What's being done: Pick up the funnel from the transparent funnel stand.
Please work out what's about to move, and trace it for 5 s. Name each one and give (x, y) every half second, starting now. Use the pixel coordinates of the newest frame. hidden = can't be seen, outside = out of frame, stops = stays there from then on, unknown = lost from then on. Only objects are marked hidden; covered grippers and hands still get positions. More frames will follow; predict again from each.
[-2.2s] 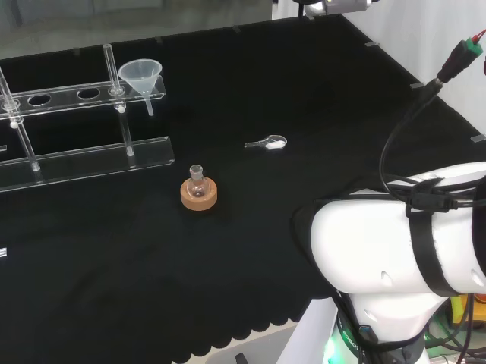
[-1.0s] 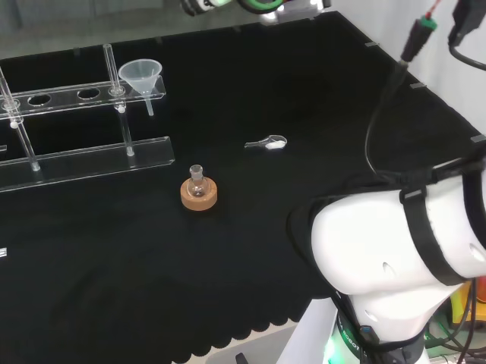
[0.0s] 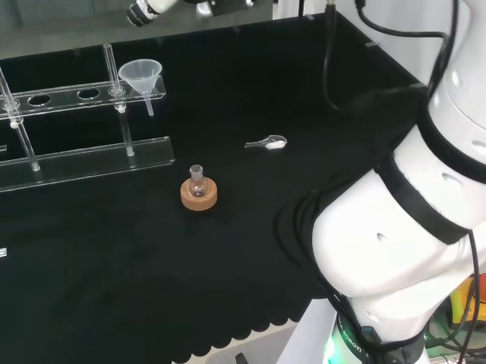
robot's hand: outside outside (143, 9) (151, 24) (139, 33) (128, 43) (120, 58) (121, 66) (125, 68) (122, 69) (131, 71)

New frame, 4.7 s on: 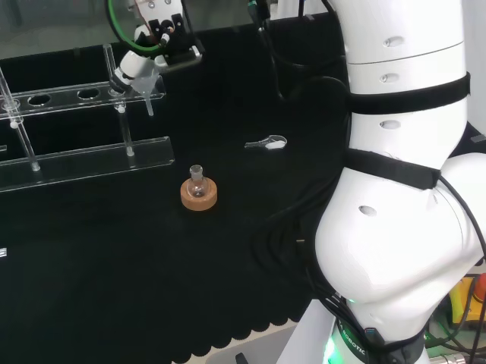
translucent plastic funnel: (142, 80) (142, 80) (141, 80) (141, 81) (141, 81) (141, 82) (141, 81) (140, 77) (139, 74) (138, 54) (138, 34)
robot's hand: (125, 69) (126, 70) (134, 73) (140, 72) (138, 77) (144, 83) (145, 84) (148, 84) (147, 78) (147, 61) (146, 39)

